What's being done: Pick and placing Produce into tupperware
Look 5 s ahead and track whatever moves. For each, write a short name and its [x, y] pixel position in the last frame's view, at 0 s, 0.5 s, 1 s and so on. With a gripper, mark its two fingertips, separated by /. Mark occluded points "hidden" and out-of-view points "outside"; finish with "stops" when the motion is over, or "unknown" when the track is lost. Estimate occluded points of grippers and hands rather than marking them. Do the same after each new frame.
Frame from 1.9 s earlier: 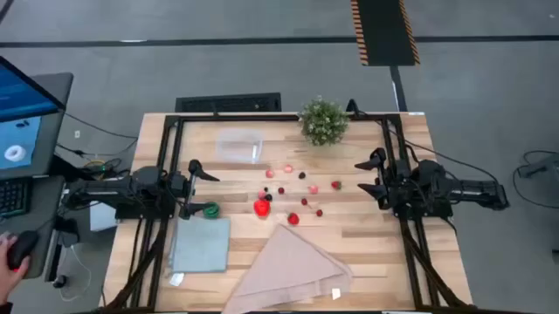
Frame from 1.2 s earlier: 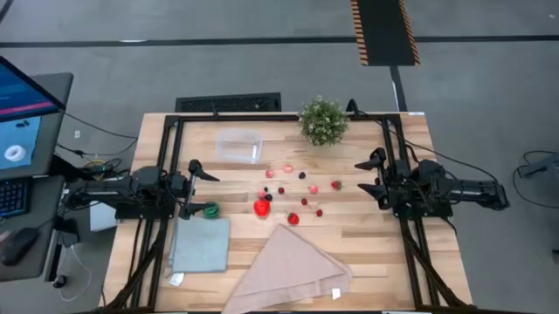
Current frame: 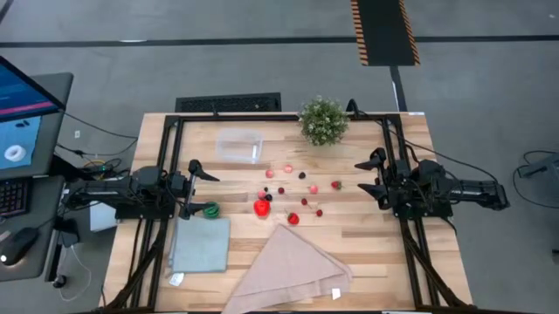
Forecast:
robot's right gripper: [358, 184]/[355, 166] [361, 182]/[354, 166] [361, 182]/[354, 168] [358, 186]/[352, 172] [349, 185]/[348, 170] [330, 194]/[333, 178] [321, 210]/[325, 194] [318, 222]/[322, 207] [315, 222]/[318, 207] [315, 220]/[317, 209] [315, 215]/[315, 214]

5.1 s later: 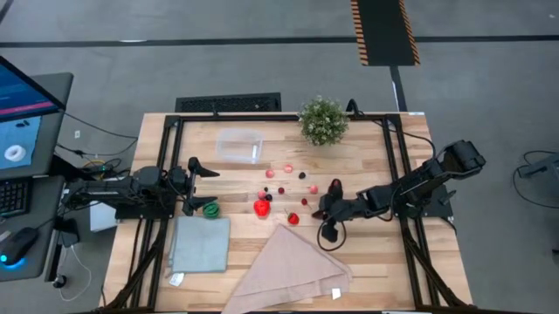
dark red cherry: [318, 214] [316, 215] [316, 215] [316, 215] [316, 215] [313, 214] [297, 201] [277, 180] [265, 167] [254, 153] [247, 145]
robot's right gripper: [313, 216]/[313, 216] [312, 218]/[313, 214] [312, 218]/[315, 206] [306, 221]/[310, 208] [310, 220]/[312, 211] [310, 215]/[310, 215] [293, 209]/[293, 208] [271, 168]/[271, 167] [255, 141]/[255, 141] [243, 138]/[245, 135] [258, 145]/[260, 139]

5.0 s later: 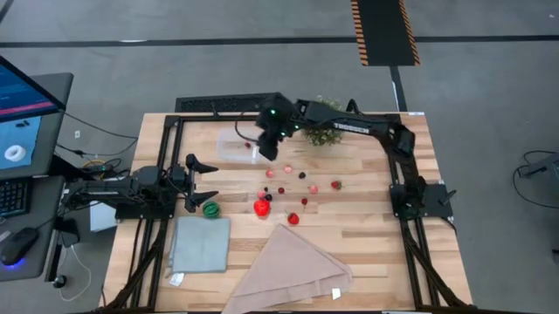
robot's right gripper: [258, 145]/[260, 139] [283, 185]/[283, 179] [299, 204]/[299, 197] [290, 214]/[291, 208] [288, 209]/[291, 204] [284, 214]/[287, 209] [284, 216]/[288, 208] [286, 213]/[287, 211] [283, 206]/[283, 205] [266, 179]/[266, 178] [255, 145]/[255, 144]

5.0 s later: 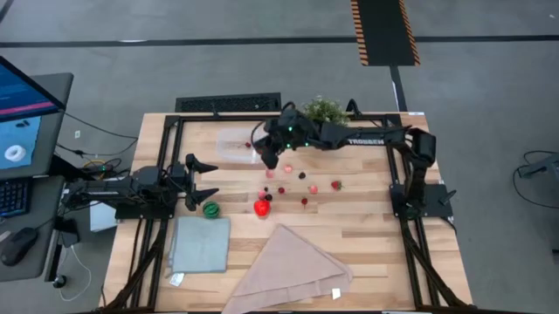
robot's right gripper: [255, 145]/[255, 144] [244, 136]/[244, 136] [239, 139]/[239, 139] [239, 140]/[240, 139] [239, 140]/[241, 136] [249, 145]/[250, 139] [268, 165]/[267, 158] [301, 171]/[302, 164] [315, 193]/[316, 186] [329, 196]/[331, 191] [341, 192]/[344, 187]

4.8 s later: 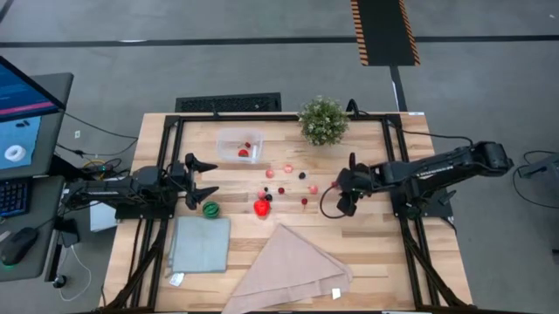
small red strawberry: [336, 185] [336, 185] [336, 185] [336, 185] [336, 184] [335, 183] [322, 180] [292, 171] [262, 152] [249, 145] [250, 155]
robot's right gripper: [340, 195]/[342, 190] [343, 189]/[346, 184] [343, 190]/[346, 185] [343, 192]/[346, 187] [341, 192]/[344, 187] [341, 187]/[342, 185] [330, 187]/[330, 187] [298, 176]/[298, 175] [262, 152]/[262, 151] [251, 134]/[251, 132] [256, 144]/[257, 141]

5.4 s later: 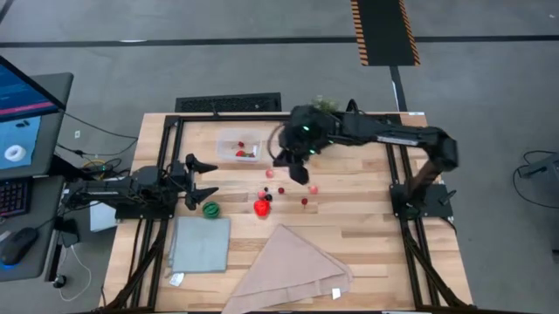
robot's left gripper: [218, 168]/[219, 188] [221, 175]/[219, 195] [220, 169]/[224, 185] [220, 169]/[226, 184] [223, 178]/[225, 195] [223, 177]/[225, 194] [223, 180]/[224, 199] [217, 173]/[221, 192] [217, 183]/[222, 198] [208, 181]/[214, 198] [205, 184]/[214, 201]
robot's right gripper: [275, 166]/[275, 163] [304, 193]/[304, 190] [316, 203]/[316, 199] [338, 210]/[337, 206] [345, 221]/[343, 218] [345, 201]/[344, 198] [349, 194]/[348, 191] stops

